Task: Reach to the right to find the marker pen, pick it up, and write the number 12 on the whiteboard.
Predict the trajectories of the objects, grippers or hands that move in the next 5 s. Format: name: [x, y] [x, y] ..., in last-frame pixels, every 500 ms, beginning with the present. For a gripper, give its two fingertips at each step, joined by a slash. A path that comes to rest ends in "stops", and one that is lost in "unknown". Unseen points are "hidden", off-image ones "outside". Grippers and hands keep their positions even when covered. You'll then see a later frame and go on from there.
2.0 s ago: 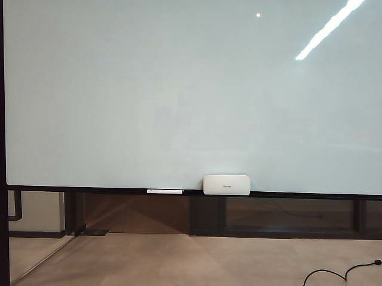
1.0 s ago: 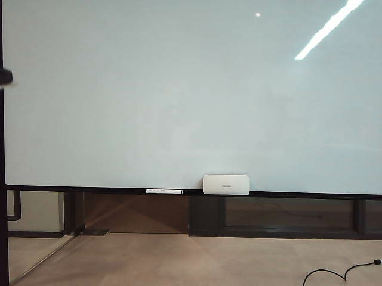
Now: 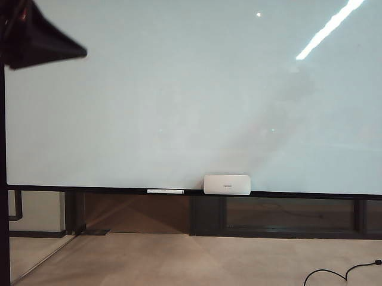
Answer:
robot's left gripper: [85, 50]/[85, 50] [98, 34]/[98, 34] [130, 73]/[130, 73] [136, 86]/[136, 86] [150, 104]/[150, 104] [171, 117]/[171, 117] [170, 125]/[170, 125] [170, 123]/[170, 123] [170, 125]/[170, 125] stops

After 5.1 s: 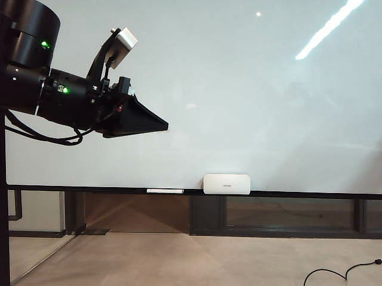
robot's left gripper: [169, 126]/[169, 126] [169, 126]/[169, 126] [169, 124]/[169, 124] [169, 124]/[169, 124] [169, 124]/[169, 124] [169, 123]/[169, 123] [170, 120]/[170, 120] [170, 120]/[170, 120] [168, 124]/[168, 124] [148, 120]/[148, 120] [91, 34]/[91, 34]

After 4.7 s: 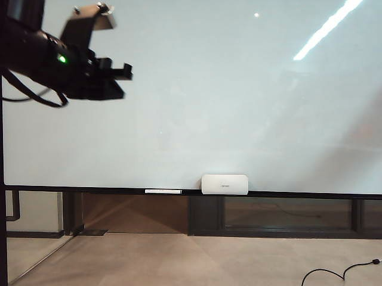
white marker pen: hidden hidden hidden [246, 2] [227, 2] [218, 2] [213, 2] [211, 2] [209, 1] [211, 1] [217, 6]
robot's left gripper: [127, 94]/[127, 94] [77, 20]/[77, 20] outside outside outside outside outside outside outside outside outside
robot's right gripper: outside outside outside outside outside outside outside [213, 0]/[217, 2] outside [214, 3]/[218, 5] [221, 8]/[225, 10]

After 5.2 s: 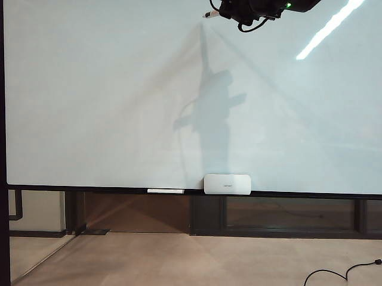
white marker pen: [218, 12] [221, 24] [221, 34] [221, 62] [218, 75] [214, 54] [232, 15] [239, 18] [237, 21] stops
robot's right gripper: [221, 9]/[225, 11] [224, 19]/[228, 20] [224, 32]/[228, 34] [221, 66]/[224, 67] [220, 81]/[224, 82] [206, 55]/[210, 56] [232, 16]/[236, 17] [238, 19]/[242, 20] [236, 26]/[240, 27] [239, 22]/[243, 23] [237, 26]/[241, 27]

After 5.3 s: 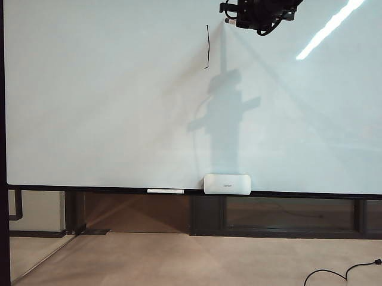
white marker pen: [237, 23] [236, 27] [235, 30] [234, 33] [235, 33] [243, 30] [248, 33] [248, 46] [247, 51] [244, 52] [236, 54]
robot's right gripper: [237, 24]/[241, 24] [236, 30]/[240, 30] [236, 30]/[240, 30] [235, 36]/[239, 36] [238, 36]/[242, 36] [246, 33]/[251, 34] [249, 38]/[254, 38] [249, 49]/[254, 49] [249, 56]/[254, 56] [245, 55]/[249, 55] [235, 54]/[239, 54]

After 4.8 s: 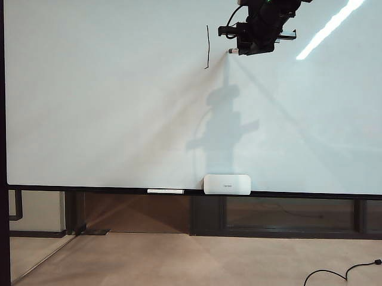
white marker pen: [239, 51] [232, 57] [232, 54] [236, 50] [239, 48] [238, 48] [233, 46] [232, 51] [233, 53] [233, 71] [239, 73]
robot's right gripper: [240, 53]/[244, 53] [232, 58]/[236, 59] [232, 55]/[236, 55] [235, 53]/[240, 53] [240, 50]/[244, 50] [235, 47]/[240, 47] [233, 47]/[237, 47] [232, 51]/[236, 51] [234, 54]/[238, 54] [233, 73]/[237, 73] [246, 73]/[251, 73]

